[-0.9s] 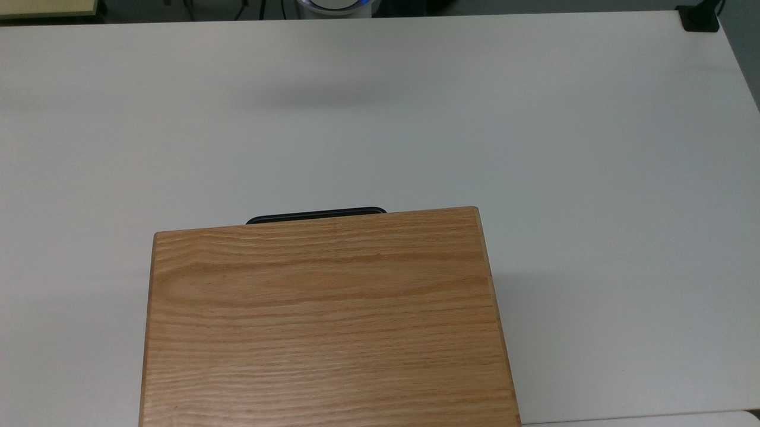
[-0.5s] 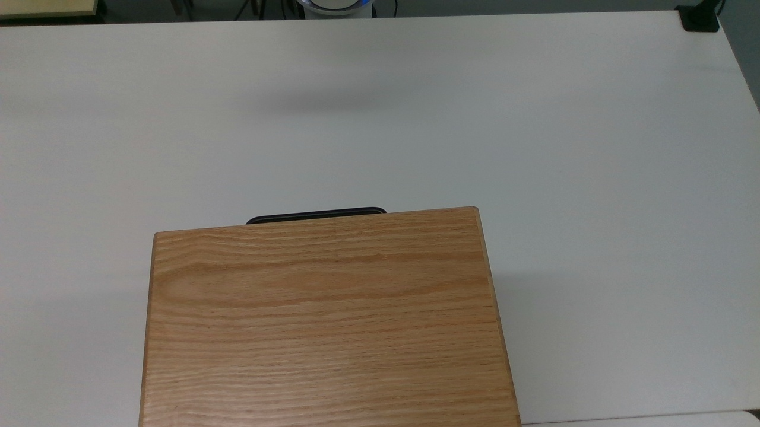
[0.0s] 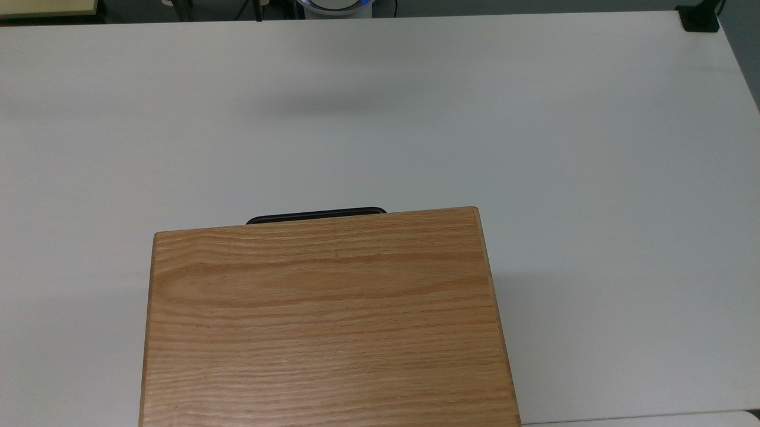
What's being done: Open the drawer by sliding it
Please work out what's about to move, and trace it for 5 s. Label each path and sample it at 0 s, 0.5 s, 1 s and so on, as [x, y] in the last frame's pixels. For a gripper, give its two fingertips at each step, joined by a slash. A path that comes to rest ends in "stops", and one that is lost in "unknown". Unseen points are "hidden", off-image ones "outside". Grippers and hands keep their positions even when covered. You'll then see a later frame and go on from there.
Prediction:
wooden drawer with black handle: [327, 317] [327, 317] [327, 317] [327, 317] [327, 317] [327, 317] [327, 317] [327, 317] [327, 316] [327, 314] [324, 271]
gripper: [191, 24]/[260, 24] [202, 27]/[271, 24] [250, 61]/[323, 56] [281, 162]/[356, 164] [297, 174]/[359, 183] [308, 185]/[332, 206] [310, 213]/[316, 223] [311, 217]/[315, 224] [316, 223]/[322, 234] [317, 228]/[320, 235] [316, 189]/[319, 195]

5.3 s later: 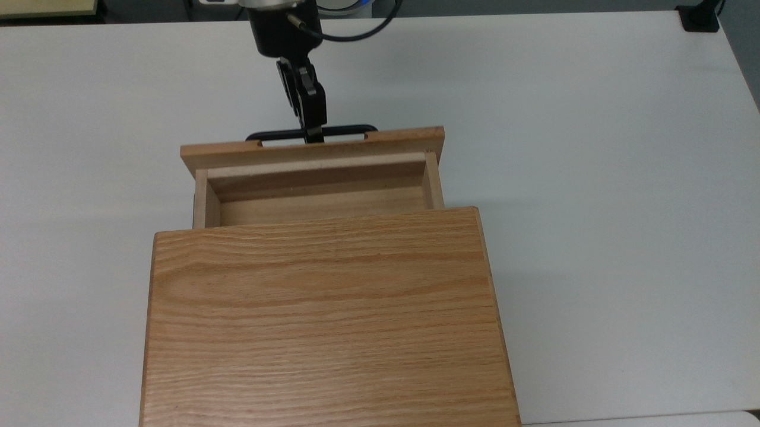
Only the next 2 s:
wooden drawer with black handle: [321, 231] [318, 176] [315, 141] stops
gripper: [316, 148]/[319, 153] [315, 90]/[319, 95] [311, 59]/[317, 65] [305, 9]/[347, 22] outside

